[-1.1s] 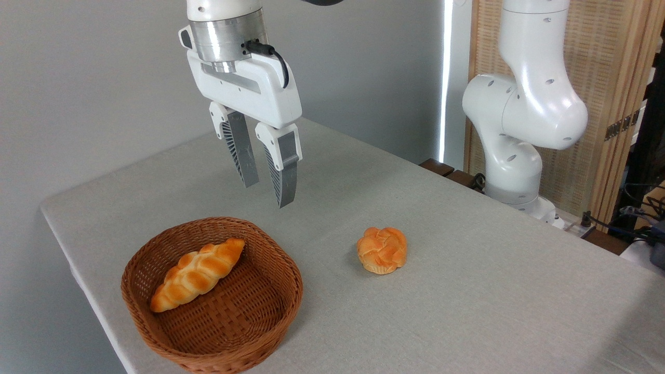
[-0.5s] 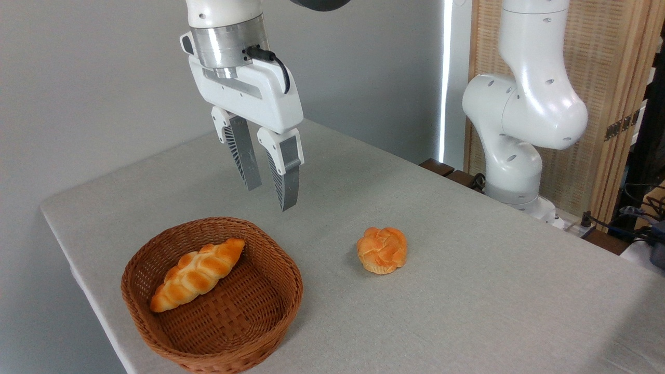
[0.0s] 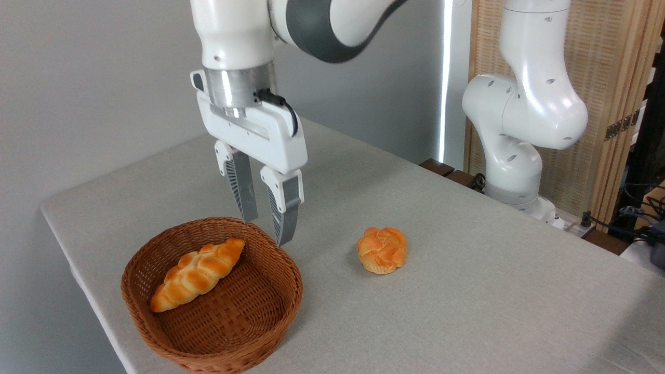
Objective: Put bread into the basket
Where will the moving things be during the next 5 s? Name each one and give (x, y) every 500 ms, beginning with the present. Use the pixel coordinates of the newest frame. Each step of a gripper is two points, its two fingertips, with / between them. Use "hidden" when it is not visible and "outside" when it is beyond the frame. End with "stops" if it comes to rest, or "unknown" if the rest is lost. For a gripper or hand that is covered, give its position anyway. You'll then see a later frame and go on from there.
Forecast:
round knotted bread roll: (382, 250) (382, 250) (382, 250) (383, 250) (383, 250) (384, 250) (388, 251) (382, 246) (334, 224) (269, 238) (242, 281)
robot gripper: (251, 219)/(285, 244) (300, 222)/(333, 247) (348, 225)/(381, 249) (359, 229)/(388, 254) (373, 238)/(401, 261) (374, 239)/(402, 261) (379, 239)/(405, 260) (377, 235)/(397, 249) (329, 213)/(346, 226) (266, 227)/(280, 242) (239, 261)/(253, 282)

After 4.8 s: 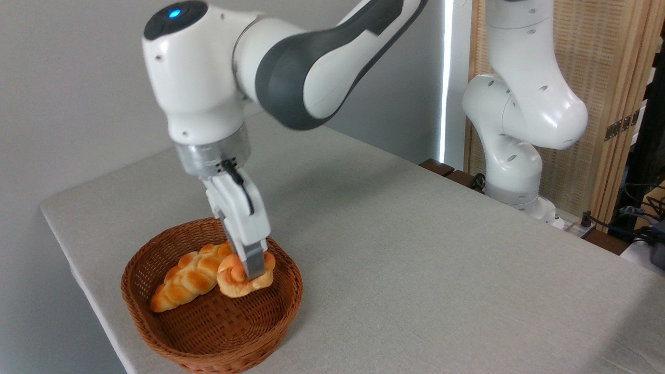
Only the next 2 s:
round knotted bread roll: (246, 273) (235, 292) (226, 306) stops
robot gripper: (245, 260)/(257, 277) (231, 262)/(247, 289) (224, 255)/(246, 288) (245, 212)/(276, 238) (262, 178)/(299, 198)

